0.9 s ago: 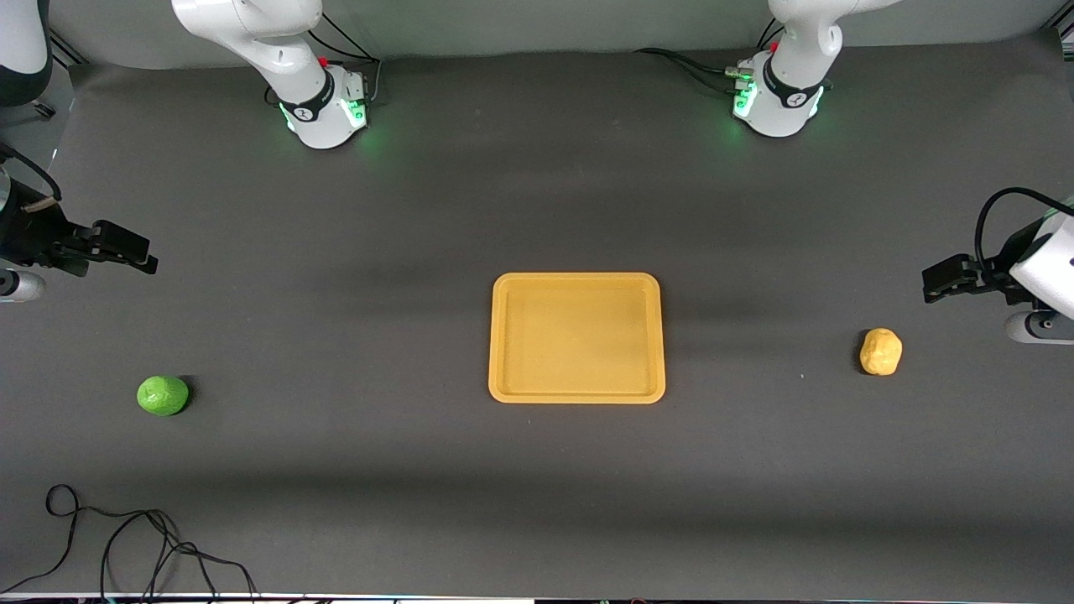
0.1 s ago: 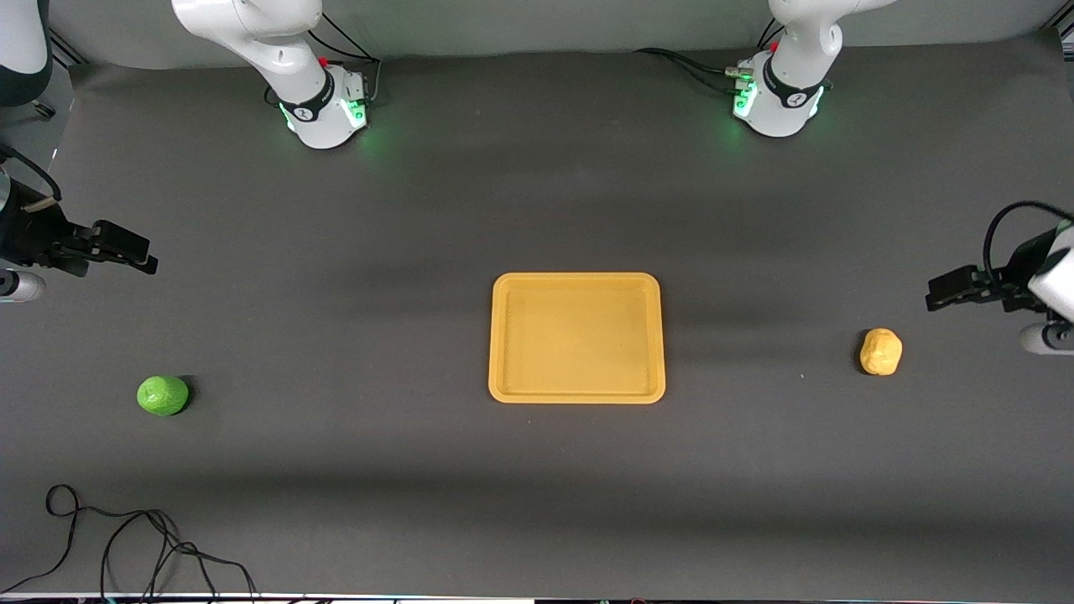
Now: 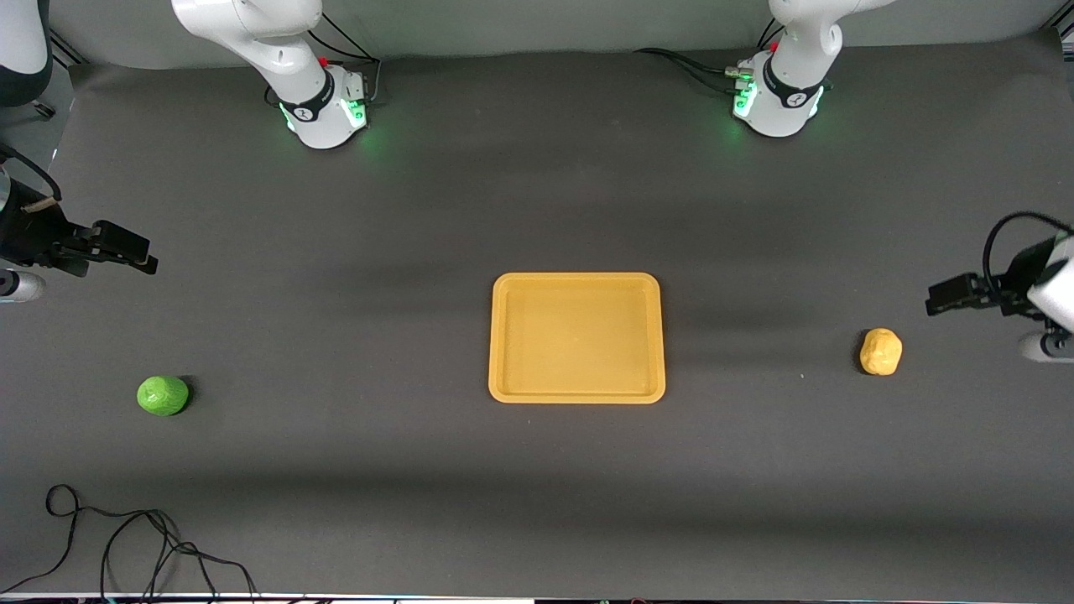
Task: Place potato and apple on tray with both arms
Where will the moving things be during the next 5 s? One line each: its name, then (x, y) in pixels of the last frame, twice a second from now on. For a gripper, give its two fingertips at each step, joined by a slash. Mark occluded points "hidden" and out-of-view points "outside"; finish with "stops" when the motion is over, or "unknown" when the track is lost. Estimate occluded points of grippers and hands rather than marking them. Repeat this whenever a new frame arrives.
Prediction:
robot's left gripper: (932, 310)/(1000, 309) (902, 361)/(958, 358) (898, 363)/(946, 359) (853, 352)/(894, 358) (857, 348)/(892, 350) (728, 365)/(762, 360) (619, 347)/(650, 345) (641, 338)/(671, 337) (639, 340)/(670, 339) (629, 337)/(660, 336) (624, 336)/(663, 333)
robot's right gripper: (88, 270)/(151, 268) (90, 271)/(153, 269) (91, 272)/(154, 270) (92, 273)/(155, 271) (88, 276)/(151, 276) outside/(40, 282) outside/(60, 328) (83, 382)/(133, 375) (120, 397)/(166, 391) (143, 398)/(185, 393) (143, 403)/(176, 399)

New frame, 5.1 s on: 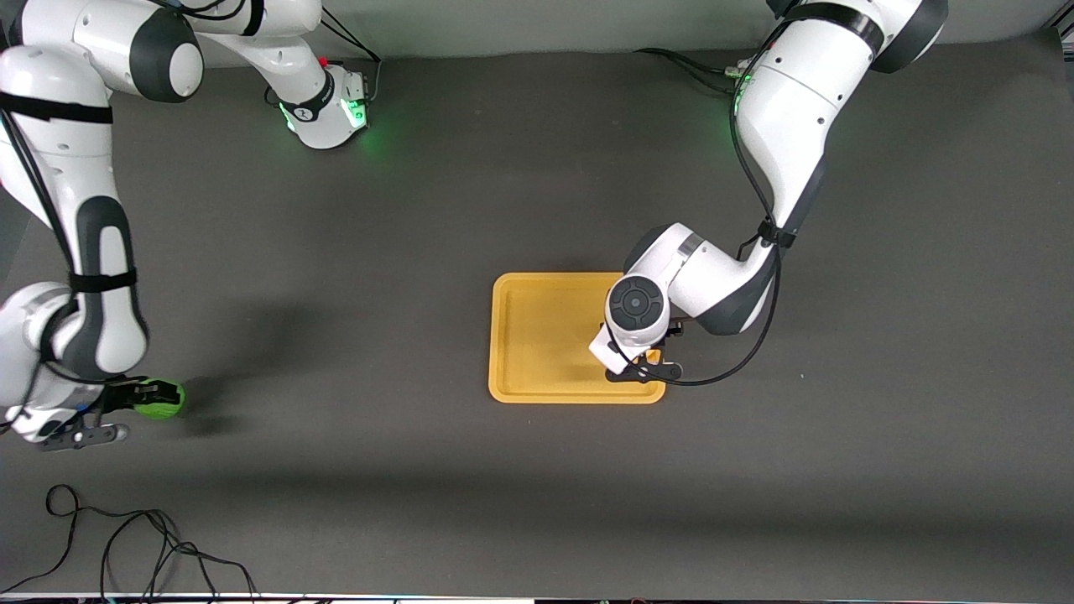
green apple: (158, 398) (165, 363) (173, 328) (446, 275) (544, 293) (558, 313) (567, 333) stops
robot's left gripper: (623, 336)/(663, 333) (692, 351)/(747, 340) (874, 300)/(944, 289) (955, 278)/(1028, 264) (970, 258)/(1044, 248) (968, 252)/(1039, 248) (949, 267)/(1019, 266) (920, 264)/(989, 266) (932, 255)/(1006, 256) (945, 249)/(1020, 249) (936, 244)/(1007, 245)
robot's right gripper: (139, 403)/(172, 398) (17, 379)/(64, 369) (143, 334)/(190, 331) (423, 272)/(467, 279) (525, 295)/(563, 301) (551, 324)/(585, 328) (549, 339)/(582, 343) (548, 311)/(597, 319) (427, 233)/(491, 244) (219, 257)/(283, 263) (96, 268)/(153, 269)

